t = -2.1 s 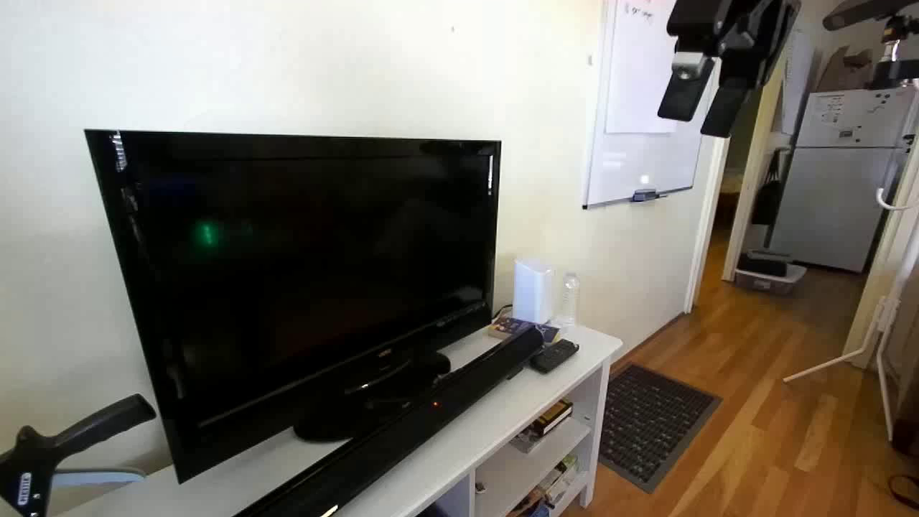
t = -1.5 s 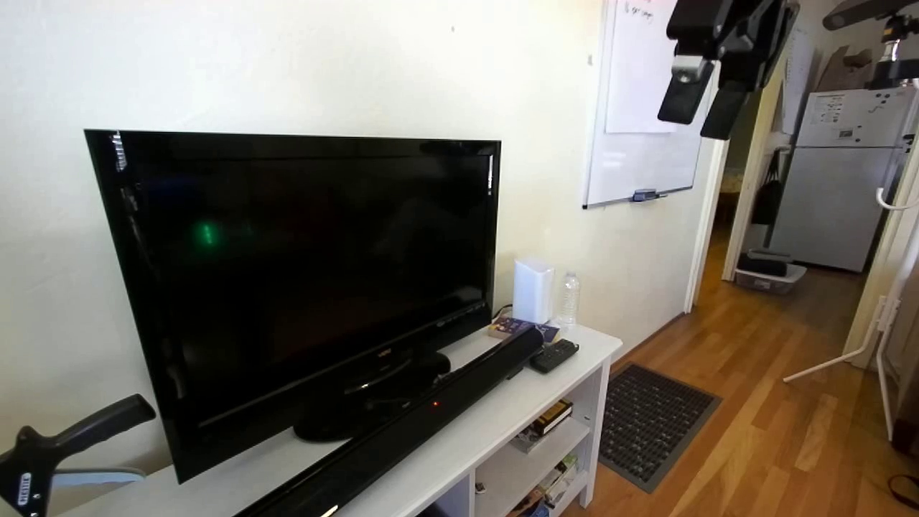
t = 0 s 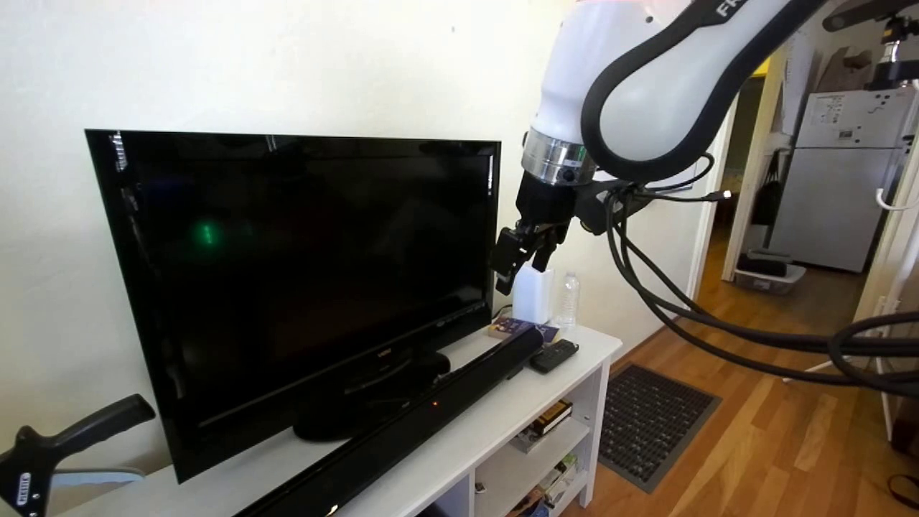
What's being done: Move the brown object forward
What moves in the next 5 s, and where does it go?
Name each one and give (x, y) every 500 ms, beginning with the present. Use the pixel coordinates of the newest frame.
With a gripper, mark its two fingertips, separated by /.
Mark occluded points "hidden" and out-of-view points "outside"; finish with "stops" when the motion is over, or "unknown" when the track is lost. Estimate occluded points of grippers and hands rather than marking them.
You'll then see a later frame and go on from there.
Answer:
gripper: (536, 269)/(503, 289) (533, 274)/(499, 294) (535, 303)/(505, 324) (502, 319)/(472, 338) (471, 323)/(442, 344) (466, 324)/(437, 345) (468, 323)/(439, 344) (468, 325)/(439, 342) (462, 344)/(434, 360) (458, 355)/(432, 372) (460, 357)/(434, 375)

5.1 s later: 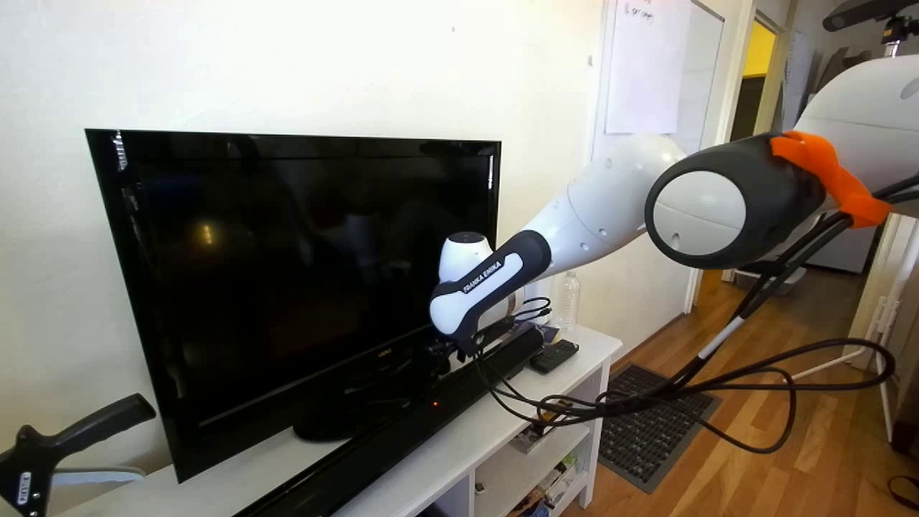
gripper: (461, 360)/(436, 378) (459, 364)/(434, 382) (458, 369)/(434, 388) (457, 368)/(433, 387) (457, 367)/(435, 386) (448, 371)/(438, 379) (438, 374)/(438, 374) (430, 360)/(430, 361) (430, 354)/(430, 354) (448, 355)/(435, 366) (458, 356)/(437, 376)

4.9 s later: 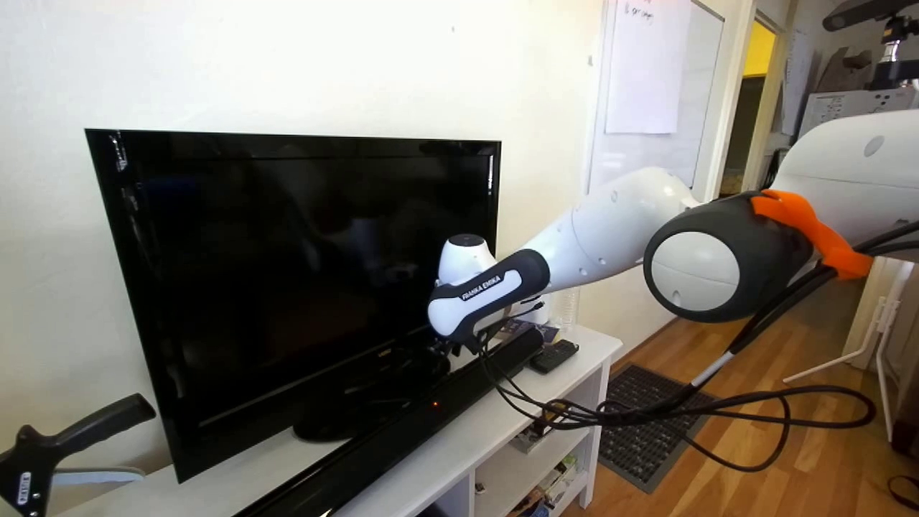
round brown wooden ornament: (444, 385) (444, 385) (444, 385) (444, 385) (444, 385) (442, 383) (438, 372) (434, 351) (447, 326) (471, 315) (489, 321)
gripper: (456, 355)/(436, 375) (465, 364)/(444, 384) (464, 368)/(442, 386) (459, 376)/(443, 388) (458, 376)/(442, 387) (455, 375)/(439, 386) (444, 363)/(429, 374) (436, 344)/(421, 355) (448, 322)/(433, 334) (486, 295)/(469, 306) (507, 314)/(487, 323)

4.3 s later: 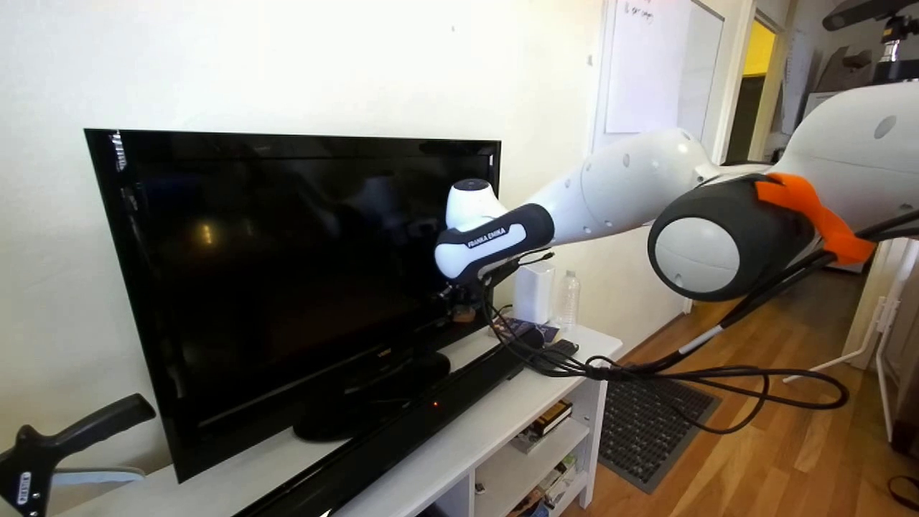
round brown wooden ornament: (462, 312) (480, 318) (499, 324) (515, 331) (514, 349) (513, 367) (513, 383) (515, 386) stops
gripper: (467, 306)/(452, 318) (502, 302)/(483, 312) (507, 320)/(487, 329) (526, 322)/(504, 330) (545, 336)/(522, 344) (539, 359)/(517, 369) (518, 373)/(500, 385) (520, 374)/(502, 386) (524, 381)/(508, 395) (520, 383)/(506, 397) (517, 382)/(503, 398)

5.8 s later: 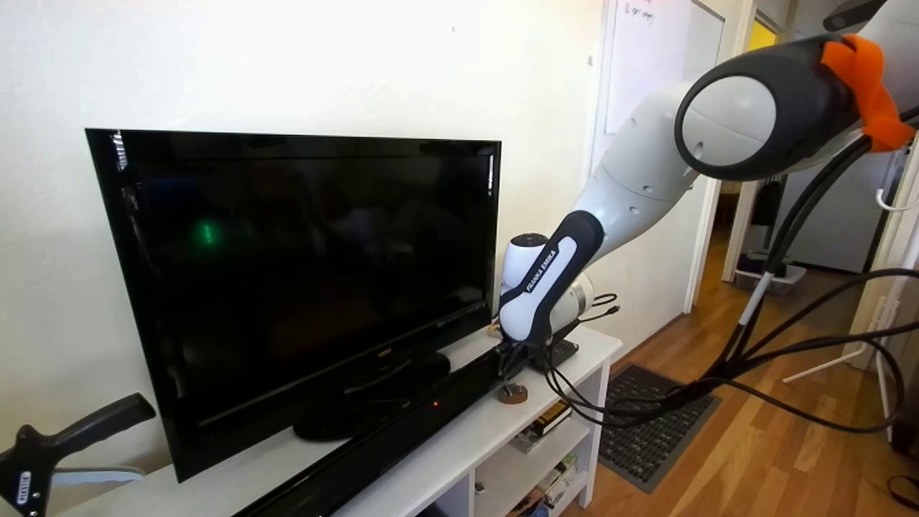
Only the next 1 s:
gripper: (524, 358)/(501, 378) (525, 331)/(497, 346) (544, 333)/(512, 348)

